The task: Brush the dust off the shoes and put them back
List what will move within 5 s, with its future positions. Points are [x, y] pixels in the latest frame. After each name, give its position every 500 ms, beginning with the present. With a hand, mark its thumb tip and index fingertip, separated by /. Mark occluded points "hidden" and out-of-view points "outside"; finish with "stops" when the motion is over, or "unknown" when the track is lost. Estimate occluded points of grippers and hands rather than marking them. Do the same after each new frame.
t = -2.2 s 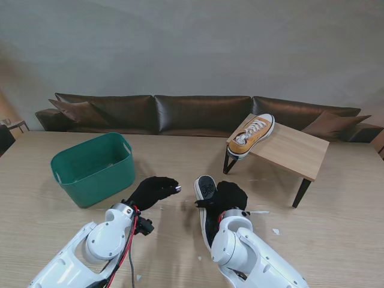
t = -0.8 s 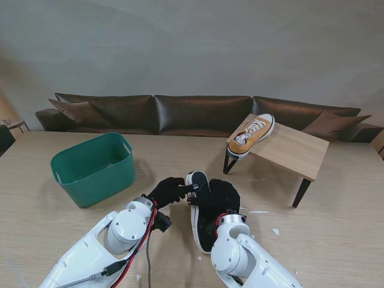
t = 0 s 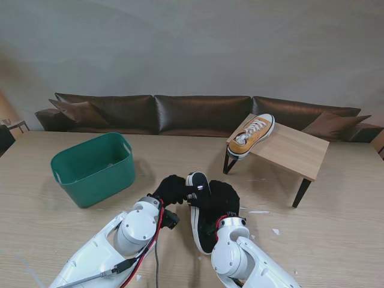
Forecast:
yellow canvas sneaker: [203, 212] [202, 211] [199, 208] [195, 208] [191, 211] [186, 212] [183, 212] [181, 208] [181, 191] [181, 175] [180, 178]
left black-gloved robot hand: [202, 188]/[187, 181] [203, 187]/[189, 180] [203, 186]/[189, 177] [201, 189]/[189, 177] [198, 194]/[189, 177] [194, 199]/[187, 179] [189, 196]/[184, 177] [176, 184]/[175, 170] [159, 180]/[160, 170] [154, 191]/[155, 184] [152, 195]/[151, 190]
right black-gloved robot hand: [188, 202]/[209, 184] [188, 200]/[209, 183] [188, 196]/[206, 181] [190, 197]/[204, 181] [191, 200]/[203, 183] [188, 205]/[201, 185] [183, 205]/[197, 185] [178, 201]/[191, 180] [175, 193]/[186, 168] [176, 186]/[184, 158] [175, 194]/[182, 165]

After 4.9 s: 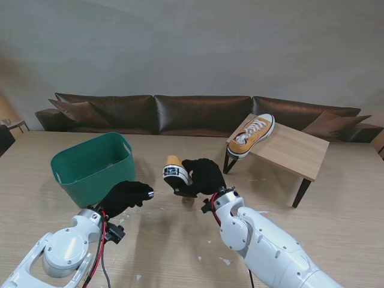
yellow canvas sneaker: [180, 176] [177, 192] [174, 208] [170, 225] stops
left black-gloved robot hand: [152, 194]/[152, 189] [150, 198]/[149, 193] [147, 203]/[146, 198] [145, 207]/[143, 203] [145, 208]/[143, 204] [146, 210]/[144, 205] [146, 210]/[146, 205] [146, 220]/[147, 207] [140, 244]/[145, 223] [140, 252]/[151, 231] [143, 252]/[158, 233]
right black-gloved robot hand: [175, 191]/[182, 163] [174, 209]/[178, 182] [174, 228]/[172, 202] [173, 247]/[167, 222] [172, 244]/[165, 223] [171, 239]/[163, 222] [172, 226]/[165, 209] [193, 212]/[188, 194] [208, 205]/[205, 187] [211, 201]/[208, 184] [211, 199]/[209, 182]

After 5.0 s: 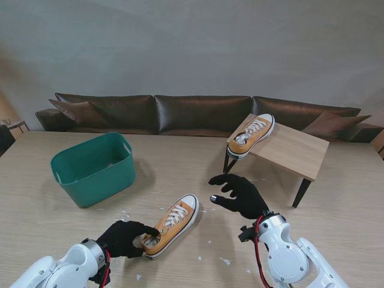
yellow canvas sneaker: [171, 226] [175, 222] [176, 219] [175, 218] [176, 215] [178, 205] [190, 191] [204, 184] [210, 184] stops
left black-gloved robot hand: [143, 252]/[158, 233] [149, 251]/[157, 236] [151, 248]/[161, 230] [150, 245]/[160, 227] [153, 239]/[164, 221] [163, 229]/[170, 210] [175, 218]/[180, 197] [188, 213]/[192, 192] [194, 215]/[198, 194] stops
right black-gloved robot hand: [211, 199]/[209, 182] [212, 199]/[210, 183] [216, 200]/[214, 184] [223, 207]/[221, 192] [226, 209]/[223, 197] [227, 209]/[225, 199] [224, 204]/[220, 204] [224, 188]/[214, 203] [222, 179]/[213, 200] [214, 180]/[214, 197] [209, 182]/[215, 196]

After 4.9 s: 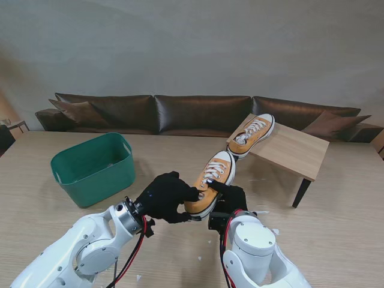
yellow canvas sneaker: [211, 185] [213, 190] [220, 193] [233, 183] [251, 153] [270, 133] [282, 128] [284, 132] [284, 131] [283, 134] [283, 136]
left black-gloved robot hand: [199, 219]/[200, 196] [186, 210]/[196, 187] [176, 202]/[182, 175] [171, 202]/[174, 177] [168, 203]/[171, 180] [167, 205]/[169, 182] [167, 206]/[168, 185] [166, 207]/[166, 186] [165, 207]/[165, 187] [164, 207]/[164, 189] [163, 208]/[162, 190]
right black-gloved robot hand: [208, 181]/[215, 195] [211, 188]/[218, 199] [217, 192]/[225, 200] [229, 183]/[240, 189] [247, 154]/[260, 159] [265, 134]/[279, 139] [278, 131]/[291, 133] stops

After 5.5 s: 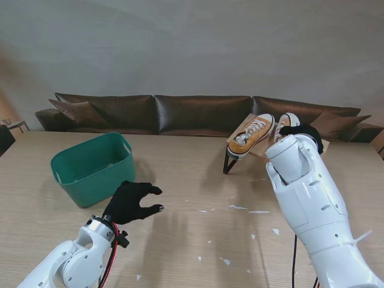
yellow canvas sneaker: [283, 139] [284, 139] [288, 141] [288, 143] [288, 145] [288, 147] stops
right black-gloved robot hand: [280, 130]/[294, 136] [280, 132]/[294, 136] [284, 135]/[298, 136] [285, 137]/[299, 138] [286, 138]/[301, 139] [286, 140]/[302, 140] [287, 139]/[305, 136] [290, 137]/[309, 132] [294, 129]/[312, 126] [297, 123]/[314, 119] [269, 126]/[280, 118]

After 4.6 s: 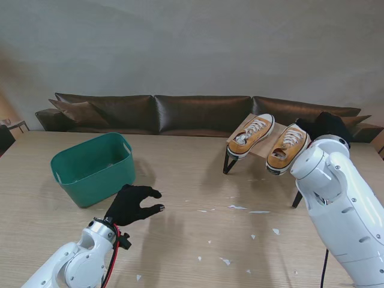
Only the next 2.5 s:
left black-gloved robot hand: [164, 208]/[161, 196] [164, 206]/[161, 194] [165, 204]/[163, 190] [166, 203]/[165, 187] [168, 203]/[168, 186] [171, 202]/[170, 185]
right black-gloved robot hand: [297, 122]/[314, 118] [265, 127]/[275, 118] [237, 155]/[240, 138] [224, 181]/[223, 162] [218, 200]/[215, 183] [219, 202]/[216, 185]

